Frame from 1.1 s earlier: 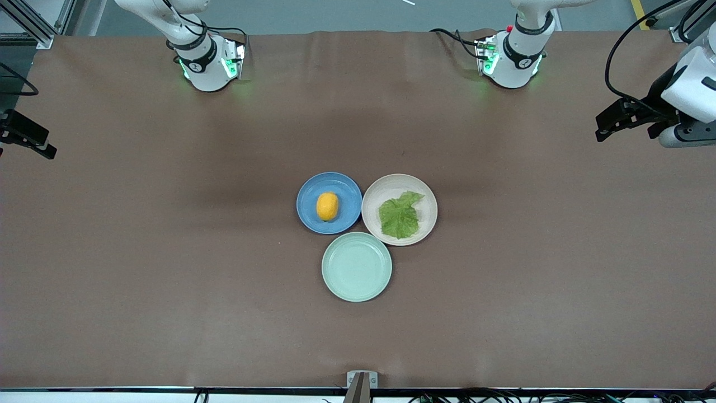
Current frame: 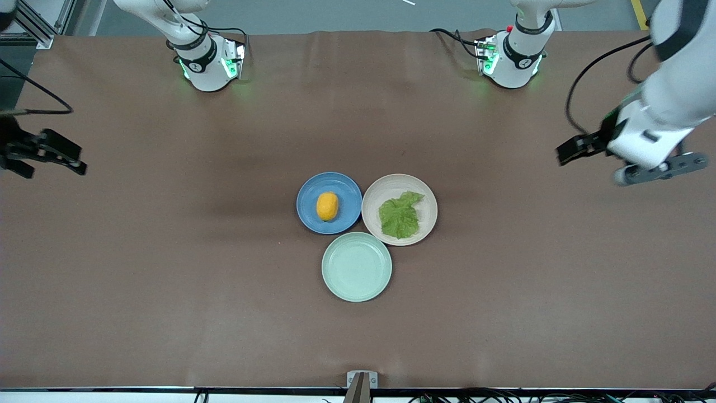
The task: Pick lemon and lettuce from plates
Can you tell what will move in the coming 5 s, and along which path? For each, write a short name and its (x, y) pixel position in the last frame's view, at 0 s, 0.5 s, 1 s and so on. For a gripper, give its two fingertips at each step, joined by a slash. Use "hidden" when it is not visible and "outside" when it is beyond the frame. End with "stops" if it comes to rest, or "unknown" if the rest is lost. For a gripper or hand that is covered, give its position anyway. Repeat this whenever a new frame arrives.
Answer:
yellow lemon: (327, 206) (327, 206) (327, 206) (327, 206) (327, 206) (316, 206) (256, 207) (196, 208) (143, 220) (157, 225) (157, 225)
green lettuce leaf: (399, 215) (399, 215) (399, 215) (399, 215) (399, 215) (407, 219) (453, 228) (499, 236) (523, 243) (521, 251) (521, 251)
robot's left gripper: (562, 162)/(604, 153) (480, 193)/(510, 173) (425, 213)/(444, 187) (406, 224)/(416, 197) (405, 224)/(410, 202) (408, 217)/(408, 215) (433, 219)/(434, 217) (511, 237)/(512, 236) (536, 245)/(537, 244) (530, 257)/(539, 240) (546, 266)/(565, 240)
robot's right gripper: (34, 174)/(82, 171) (113, 192)/(157, 185) (277, 185)/(313, 184) (307, 200)/(338, 201) (313, 209)/(342, 210) (319, 204)/(338, 205) (310, 197)/(329, 199) (205, 189)/(227, 191) (137, 216)/(156, 215) (149, 223)/(167, 223) (147, 224)/(169, 223)

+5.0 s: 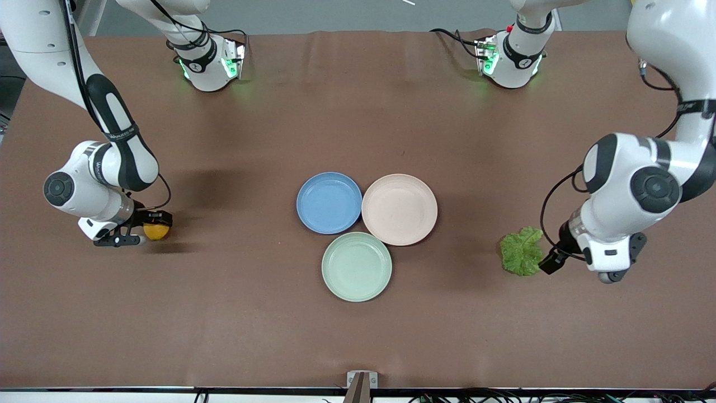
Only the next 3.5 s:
robot's left gripper: (543, 266)/(562, 240) (570, 254)/(600, 232) (596, 220)/(634, 201) (614, 174)/(658, 161) (602, 149)/(648, 140) (595, 142)/(641, 134) stops
robot's right gripper: (148, 224)/(169, 223) (118, 213)/(148, 212) (69, 169)/(106, 171) (61, 165)/(101, 167) (58, 154)/(102, 156) (44, 147)/(90, 149) (35, 149)/(83, 151) (31, 152)/(79, 154)

